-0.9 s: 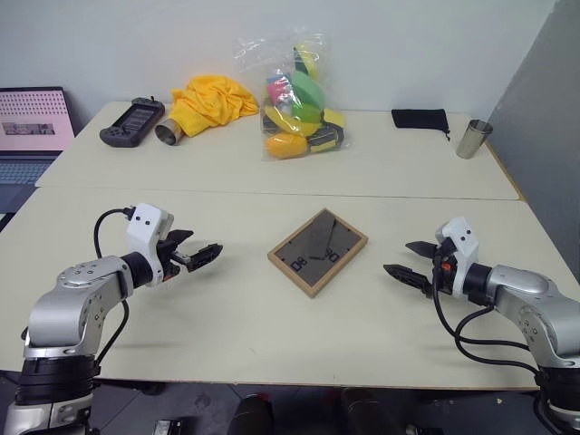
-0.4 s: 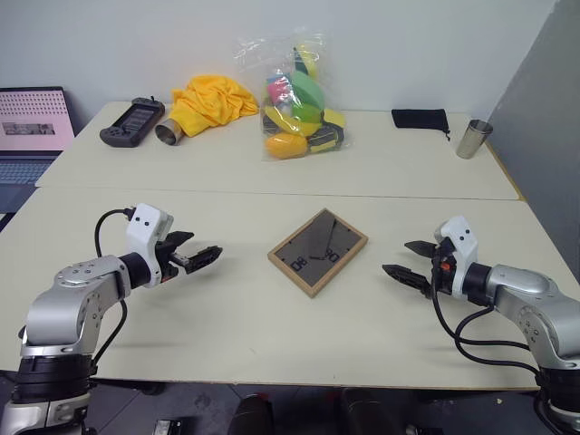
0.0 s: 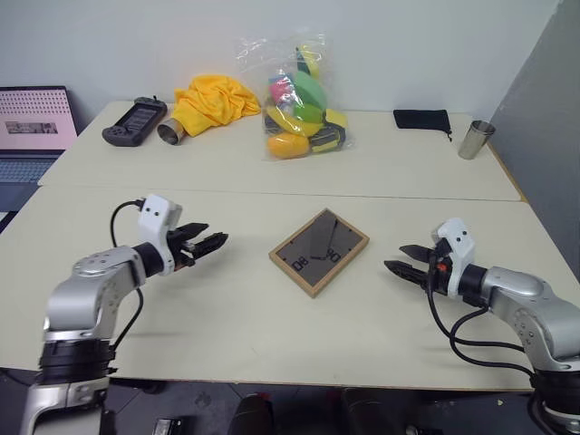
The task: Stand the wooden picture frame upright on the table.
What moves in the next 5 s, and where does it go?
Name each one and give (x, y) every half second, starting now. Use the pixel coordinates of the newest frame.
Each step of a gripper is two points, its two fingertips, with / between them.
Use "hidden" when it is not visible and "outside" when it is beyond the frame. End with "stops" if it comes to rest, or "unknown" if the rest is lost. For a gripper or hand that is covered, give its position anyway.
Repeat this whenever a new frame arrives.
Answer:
wooden picture frame: (318, 252) (318, 252) (311, 255) (298, 263) (285, 272) (276, 278) (276, 278) (275, 278) (269, 279) (261, 278) (253, 277)
left gripper: (228, 235)/(209, 225) (267, 229)/(266, 227) (277, 267)/(275, 266) (264, 272)/(263, 270) (252, 277)/(250, 275) (240, 279)/(239, 278) (229, 285)/(227, 286) (240, 288)/(238, 290) (256, 285)/(253, 289) (255, 288)/(253, 292) (255, 290)/(253, 294)
right gripper: (383, 262)/(399, 247) (367, 248)/(369, 247) (343, 236)/(343, 234) (330, 248)/(331, 246) (317, 260)/(318, 258) (316, 273)/(317, 271) (324, 276)/(325, 275) (304, 277)/(306, 275) (282, 278)/(283, 275) (284, 279)/(285, 277) (286, 280)/(288, 278)

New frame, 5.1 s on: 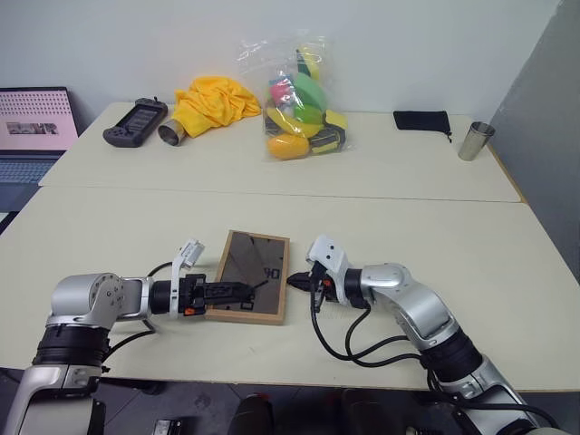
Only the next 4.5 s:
wooden picture frame: (251, 276) (252, 264) (253, 248) (255, 245) (260, 247) (257, 256) (263, 247) (270, 238) (276, 212) (274, 216)
left gripper: (255, 291)/(253, 295) (253, 279)/(251, 283) (252, 265)/(250, 268) (254, 262)/(252, 265) (255, 261)/(253, 264) (254, 264)/(251, 267) (241, 247)/(237, 254) (229, 231)/(223, 241) (218, 237)/(212, 246) (226, 252)/(193, 235)
right gripper: (286, 280)/(288, 278) (291, 262)/(295, 255) (294, 240)/(301, 227) (268, 251)/(282, 227) (267, 261)/(280, 228) (329, 256)/(330, 217) (318, 250)/(320, 218) (306, 245)/(311, 220) (296, 216)/(292, 235) (285, 237)/(290, 227)

